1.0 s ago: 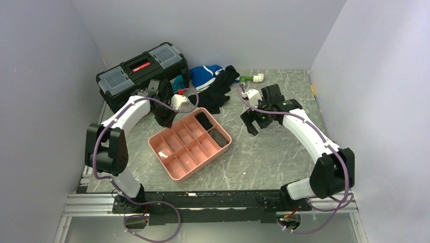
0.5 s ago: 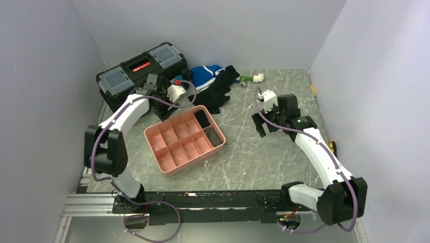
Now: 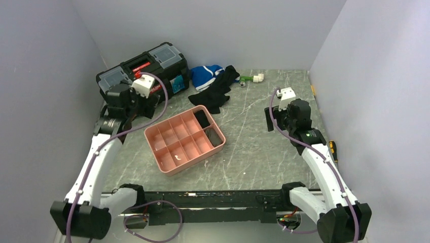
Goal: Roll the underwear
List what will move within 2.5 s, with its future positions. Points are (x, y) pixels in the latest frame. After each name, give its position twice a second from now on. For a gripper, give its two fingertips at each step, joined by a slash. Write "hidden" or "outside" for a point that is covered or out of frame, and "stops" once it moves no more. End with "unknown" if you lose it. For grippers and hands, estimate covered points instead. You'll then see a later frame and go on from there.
robot's left gripper: (132, 95)/(153, 104) (129, 107)/(151, 113) (132, 115)/(153, 122) stops
robot's right gripper: (269, 119)/(289, 114) (275, 115)/(296, 111) (278, 115)/(300, 112) (276, 117)/(297, 113) stops

